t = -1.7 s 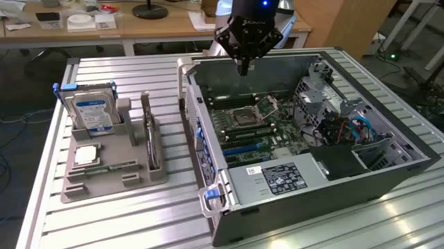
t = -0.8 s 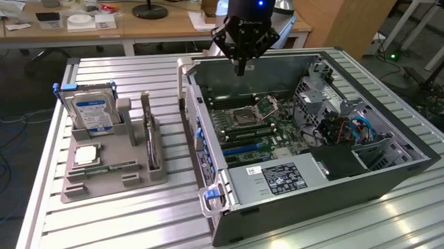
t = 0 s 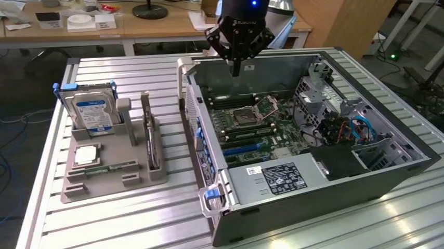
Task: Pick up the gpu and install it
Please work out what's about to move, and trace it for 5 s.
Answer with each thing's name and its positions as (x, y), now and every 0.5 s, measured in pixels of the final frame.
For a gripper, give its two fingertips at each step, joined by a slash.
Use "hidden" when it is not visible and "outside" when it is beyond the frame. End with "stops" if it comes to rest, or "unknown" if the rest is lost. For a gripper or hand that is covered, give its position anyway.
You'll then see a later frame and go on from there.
gripper: (234, 74)/(234, 74) (231, 74)/(231, 74) (229, 75)/(229, 75) (226, 75)/(226, 75) (224, 75)/(224, 75) (221, 76)/(221, 76) (218, 76)/(218, 76) (215, 76)/(215, 76) (213, 77)/(213, 77) (207, 78)/(207, 78) (204, 78)/(204, 78)

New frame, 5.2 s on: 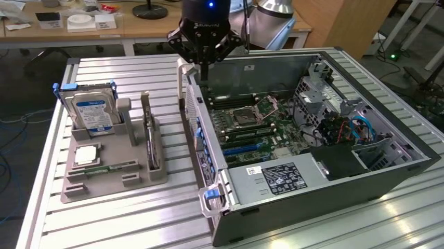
gripper: (203, 78)/(202, 78) (199, 79)/(199, 79) (196, 79)/(196, 79) (192, 80)/(192, 80) (189, 81)/(188, 81) (186, 81)/(185, 81) (183, 81)/(183, 81) (181, 82)/(180, 82) (178, 82)/(178, 82) (174, 83)/(174, 83) (171, 84)/(171, 84)

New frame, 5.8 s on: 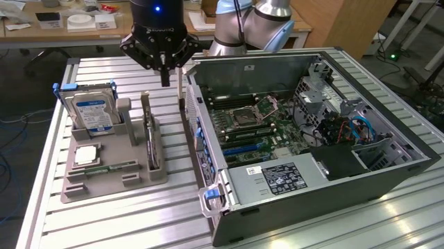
gripper: (165, 85)/(165, 85) (160, 86)/(160, 86) (156, 86)/(155, 86) (151, 87)/(151, 87) (146, 88)/(146, 88) (142, 89)/(141, 89) (138, 90)/(137, 90) (138, 90)/(137, 90) (138, 90)/(137, 90) (138, 90)/(137, 90) (143, 89)/(132, 90)

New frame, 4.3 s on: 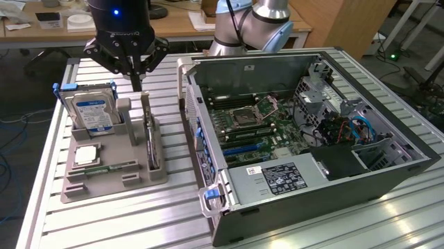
gripper: (138, 90)/(137, 90) (140, 89)/(135, 90) (146, 89)/(129, 90) (151, 88)/(123, 89) (151, 88)/(123, 89) (151, 87)/(123, 90) (151, 89)/(123, 91) (151, 89)/(123, 92) stops

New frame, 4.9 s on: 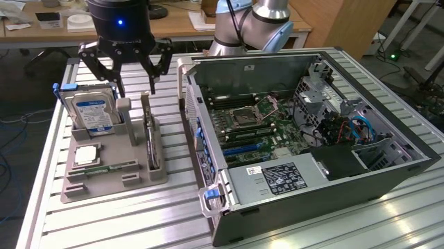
gripper: (151, 92)/(124, 95) (152, 93)/(124, 96) (152, 94)/(125, 97) (152, 96)/(125, 99) (152, 97)/(125, 100) (152, 99)/(126, 102) (153, 100)/(126, 103) (153, 101)/(127, 104) (153, 102)/(127, 105) stops

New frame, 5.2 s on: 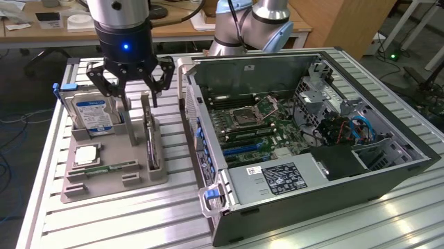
gripper: (154, 106)/(128, 109) (154, 107)/(128, 110) (154, 108)/(128, 111) (154, 110)/(129, 113) (154, 111)/(129, 114) (155, 112)/(130, 116) (155, 114)/(130, 117) (155, 115)/(130, 118) (155, 116)/(130, 120) stops

